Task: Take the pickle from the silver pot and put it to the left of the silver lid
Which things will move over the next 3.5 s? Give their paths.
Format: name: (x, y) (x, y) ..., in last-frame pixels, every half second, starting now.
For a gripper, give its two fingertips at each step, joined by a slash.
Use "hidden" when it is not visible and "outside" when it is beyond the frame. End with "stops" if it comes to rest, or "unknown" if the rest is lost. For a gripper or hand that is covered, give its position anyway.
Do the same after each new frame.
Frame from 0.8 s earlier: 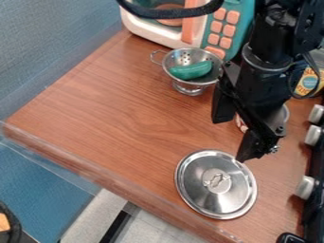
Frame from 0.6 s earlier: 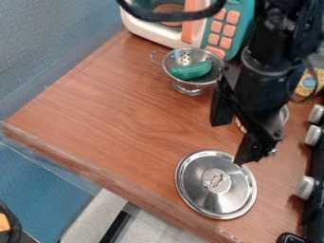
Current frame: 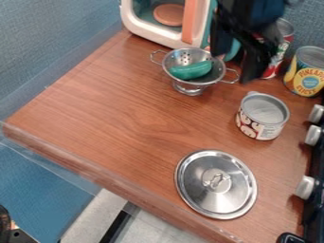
green toy pickle: (190, 71) (190, 71) (190, 71) (190, 71) (190, 71) (192, 71) (178, 60) (137, 86)
black robot gripper: (219, 55)/(247, 82) (214, 38)/(236, 62) (186, 44)/(207, 66) (184, 55)/(204, 77) (185, 67)/(199, 83) (188, 70)/(199, 82) (176, 59)/(189, 70) (138, 82)/(153, 95)

